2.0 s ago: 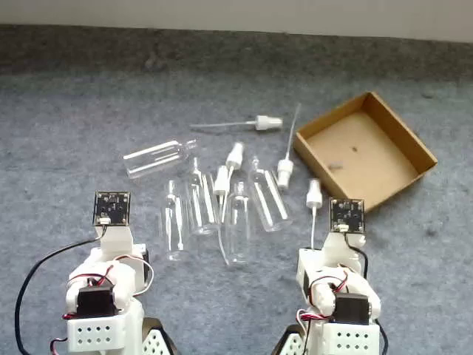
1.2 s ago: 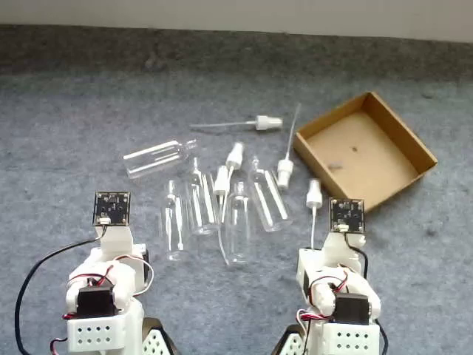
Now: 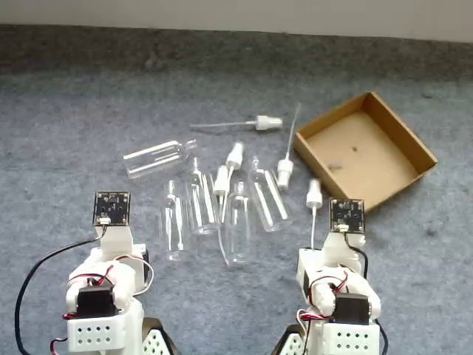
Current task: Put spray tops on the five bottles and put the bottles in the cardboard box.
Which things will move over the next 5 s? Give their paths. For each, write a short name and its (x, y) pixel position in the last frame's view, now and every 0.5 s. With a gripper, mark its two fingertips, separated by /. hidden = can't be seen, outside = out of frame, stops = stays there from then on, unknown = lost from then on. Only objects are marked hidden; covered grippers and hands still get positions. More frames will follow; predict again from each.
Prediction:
clear plastic bottle: (268, 197) (268, 197) (268, 197) (268, 197) (268, 197) (268, 197) (268, 197) (268, 197) (269, 195) (271, 178) (283, 167)
white spray top with tube: (313, 210) (313, 210) (311, 193) (313, 201) (315, 208) (301, 202) (300, 201) (300, 201) (300, 201) (300, 201) hidden
right gripper: (324, 251)/(333, 251) (324, 251)/(333, 251) (313, 216)/(330, 220) (317, 207)/(334, 209) (321, 198)/(338, 198) (297, 185)/(321, 180) (266, 176)/(292, 169) (248, 186)/(281, 178) (247, 192)/(281, 184) (255, 170)/(281, 164) (268, 157)/(294, 152)

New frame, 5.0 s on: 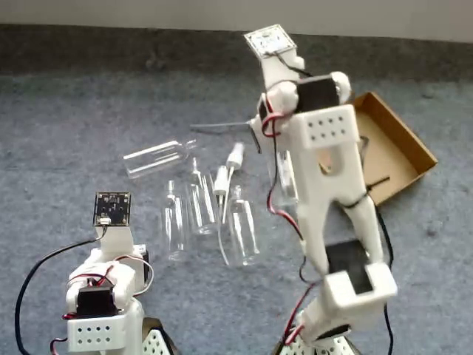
clear plastic bottle: (283, 167) (298, 201) (312, 221) (324, 218) (335, 215) stops
left gripper: (118, 250)/(127, 250) (118, 250)/(127, 250) (117, 239)/(128, 242) (114, 212)/(130, 223) (123, 185)/(140, 201) (174, 157)/(189, 172) (209, 140)/(226, 156) (220, 144)/(238, 157) (222, 150)/(240, 162) (224, 153)/(240, 164) (226, 147)/(244, 158)
right gripper: (268, 157)/(294, 152) (280, 188)/(313, 181) (293, 206)/(329, 199) (309, 204)/(342, 200) (321, 202)/(353, 201) (319, 204)/(353, 204) (317, 208)/(353, 208) stops

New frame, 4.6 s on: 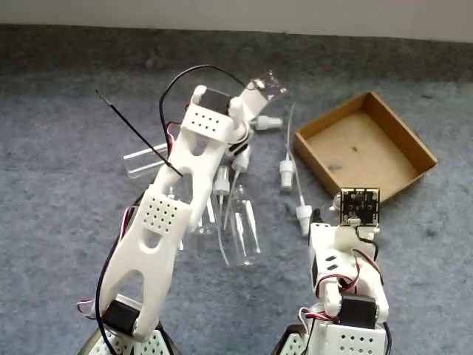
clear plastic bottle: (336, 215) (336, 215) (336, 215) (336, 215) (336, 215) (336, 214) (336, 214) (336, 214) (325, 214) (288, 214) (255, 213)
clear plastic bottle: (244, 227) (245, 227) (246, 226) (247, 226) (247, 226) (247, 226) (247, 226) (247, 226) (247, 226) (241, 227) (230, 228)
white spray top with tube: (236, 179) (237, 180) (239, 180) (240, 180) (239, 180) (236, 180) (232, 178) hidden (251, 104) (226, 107) (188, 138)
white spray top with tube: (221, 205) (221, 205) (221, 205) (221, 205) (221, 205) (220, 204) (218, 196) (214, 178) (222, 190) stops
left gripper: (224, 154)/(240, 164) (226, 146)/(245, 157) (229, 138)/(249, 150) (230, 146)/(251, 159) (229, 164)/(250, 179) (232, 162)/(249, 173) (237, 153)/(248, 161) (247, 138)/(258, 147) (258, 81)/(271, 92) (229, 85)/(246, 98) (189, 118)/(208, 129)
right gripper: (316, 209)/(353, 209) (316, 209)/(353, 209) (316, 209)/(353, 209) (316, 209)/(353, 209) (316, 209)/(352, 208) (316, 208)/(352, 208) (316, 208)/(352, 208) (316, 208)/(352, 208) (304, 209)/(341, 205) (268, 210)/(301, 198) (236, 210)/(265, 191)

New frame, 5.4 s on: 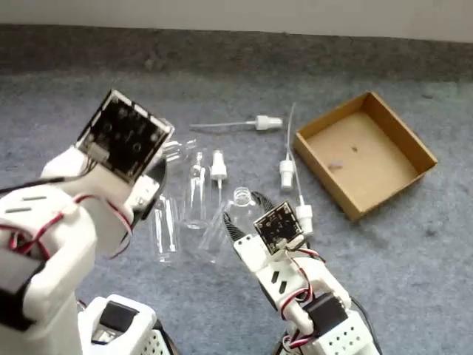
white spray top with tube: (148, 159) (153, 168) (156, 153) (164, 134) (174, 129) (188, 129) (202, 128) (216, 130) (219, 136) (219, 144) (219, 147)
left gripper: (146, 144)/(166, 156) (141, 155)/(169, 167) (147, 135)/(176, 147) (156, 116)/(184, 127) (165, 113)/(192, 122) (173, 114)/(202, 119) (181, 115)/(212, 116) (194, 119)/(225, 120) (197, 125)/(228, 128) (198, 132)/(228, 136) (199, 134)/(229, 137)
right gripper: (224, 212)/(252, 192) (220, 200)/(249, 179) (220, 202)/(250, 182) (221, 205)/(250, 185) (221, 205)/(250, 185) (222, 206)/(250, 186) (222, 208)/(250, 187) (222, 209)/(250, 187) (222, 209)/(250, 188) stops

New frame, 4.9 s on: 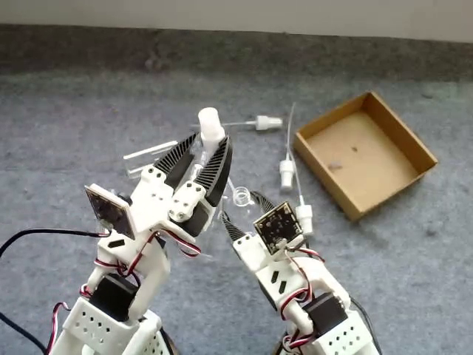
clear plastic bottle: (243, 215) (243, 215) (243, 215) (243, 216) (243, 216) (242, 216) (243, 216) (247, 214) (251, 212) stops
white spray top with tube: (219, 144) (221, 157) (214, 135) (218, 147) (222, 160) (231, 172) (240, 182) (245, 187) (249, 192) (251, 195) (252, 198)
left gripper: (198, 132)/(228, 135) (202, 141)/(231, 146) (190, 122)/(222, 126) (197, 133)/(227, 138) (203, 145)/(232, 149) (215, 159)/(241, 165) (227, 173)/(252, 181) (232, 178)/(257, 186) (237, 182)/(262, 190) (240, 184)/(264, 193) (241, 187)/(266, 197)
right gripper: (222, 212)/(251, 192) (222, 212)/(251, 192) (222, 212)/(251, 192) (222, 212)/(250, 192) (222, 213)/(249, 192) (223, 213)/(250, 192) (224, 213)/(252, 192) (230, 210)/(257, 189) (235, 208)/(262, 186) stops

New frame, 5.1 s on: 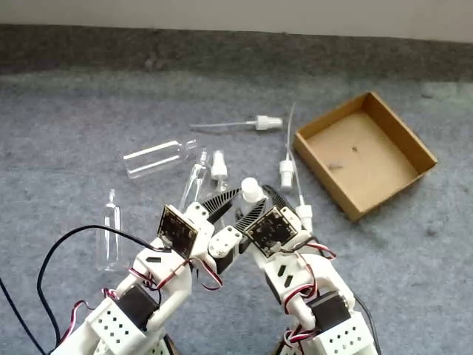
clear plastic bottle: (253, 212) (253, 212) (253, 212) (253, 212) (253, 212) (259, 210) (264, 209) (282, 204) (326, 191) (363, 166) (368, 139)
white spray top with tube: (252, 199) (253, 201) (253, 201) (253, 201) (253, 202) (259, 199) (263, 197) (283, 192) (329, 176) (369, 148) (376, 119)
left gripper: (241, 188)/(266, 198) (239, 185)/(269, 210) (237, 185)/(268, 210) (236, 184)/(268, 210) (232, 189)/(263, 216) (228, 191)/(251, 208) (208, 193)/(223, 201) (154, 193)/(166, 196) (129, 206)/(144, 205) (132, 219)/(152, 219) (133, 217)/(153, 217)
right gripper: (238, 208)/(263, 185) (238, 207)/(263, 185) (238, 207)/(263, 185) (238, 207)/(263, 185) (238, 207)/(263, 185) (243, 204)/(268, 183) (247, 201)/(273, 181) (265, 195)/(294, 179) (307, 175)/(345, 166) (345, 139)/(388, 138) (354, 112)/(392, 116)

